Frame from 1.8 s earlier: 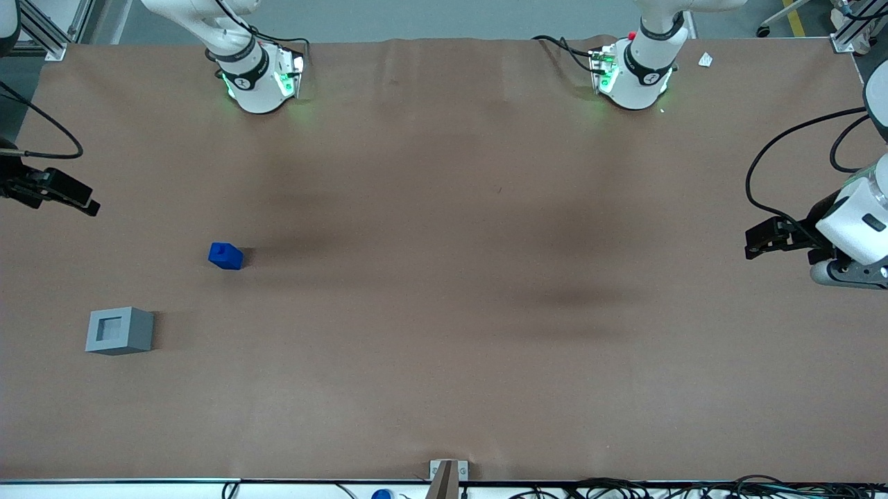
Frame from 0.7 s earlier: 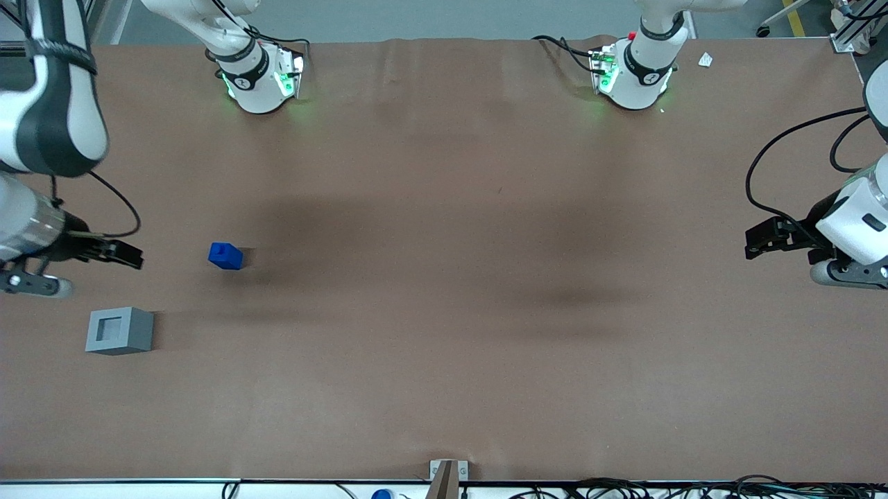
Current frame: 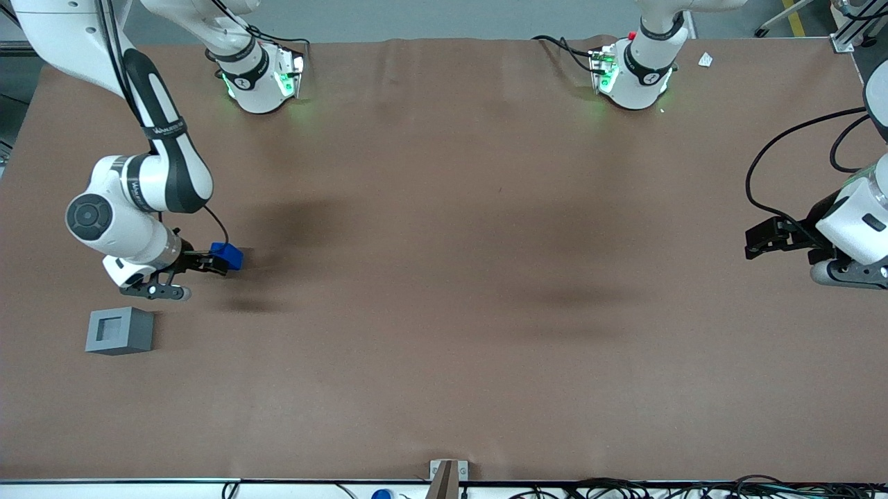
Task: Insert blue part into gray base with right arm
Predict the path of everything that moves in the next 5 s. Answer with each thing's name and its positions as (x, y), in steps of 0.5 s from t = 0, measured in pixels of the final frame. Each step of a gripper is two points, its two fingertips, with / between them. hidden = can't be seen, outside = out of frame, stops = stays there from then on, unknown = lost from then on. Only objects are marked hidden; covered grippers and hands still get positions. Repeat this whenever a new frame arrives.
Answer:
blue block part: (226, 256) (226, 256) (226, 256) (226, 256) (224, 257) (182, 273) (148, 291) (127, 314) (107, 327) stops
gripper: (187, 269)/(224, 272) (196, 261)/(232, 261) (202, 259)/(235, 260) (213, 257)/(236, 257) (217, 256)/(236, 255) (196, 269)/(216, 269) (129, 289)/(150, 287) (113, 323)/(134, 319) (93, 329)/(114, 328) stops

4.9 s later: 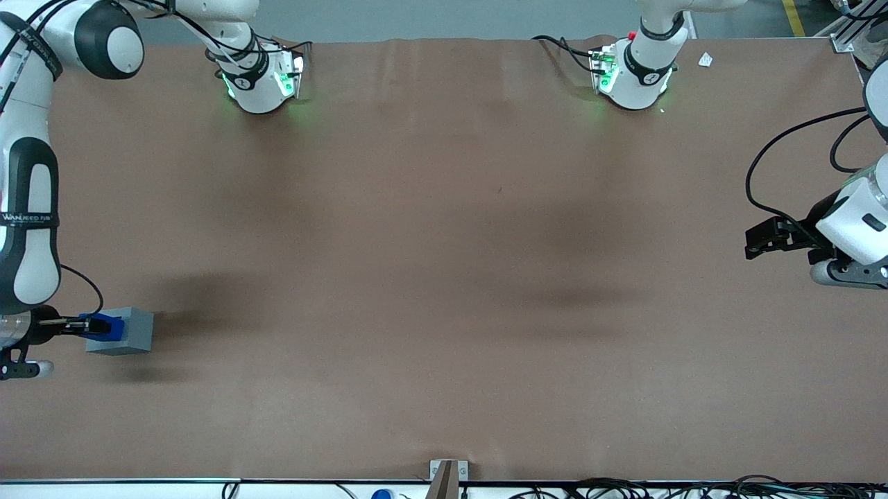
gripper: (90, 329)/(110, 328) (90, 329)/(111, 329) (87, 329)/(108, 329) (86, 329)/(107, 328) (86, 329)/(107, 328) (86, 329)/(107, 328) (93, 325)/(114, 325) (95, 325)/(115, 324) (90, 327)/(122, 326) (74, 333)/(113, 332) (27, 323)/(72, 322)

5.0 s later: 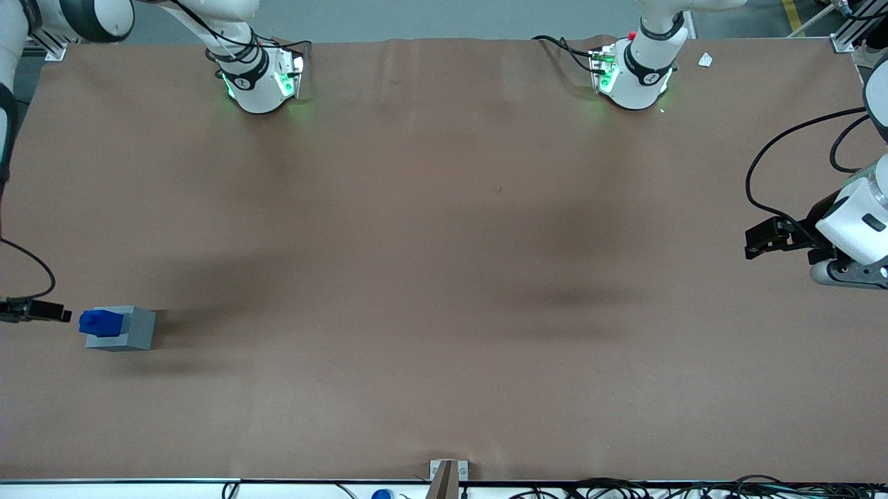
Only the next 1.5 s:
gripper: (25, 319)/(71, 318) (55, 242)/(102, 247) (69, 196)/(118, 199) (56, 195)/(110, 198)

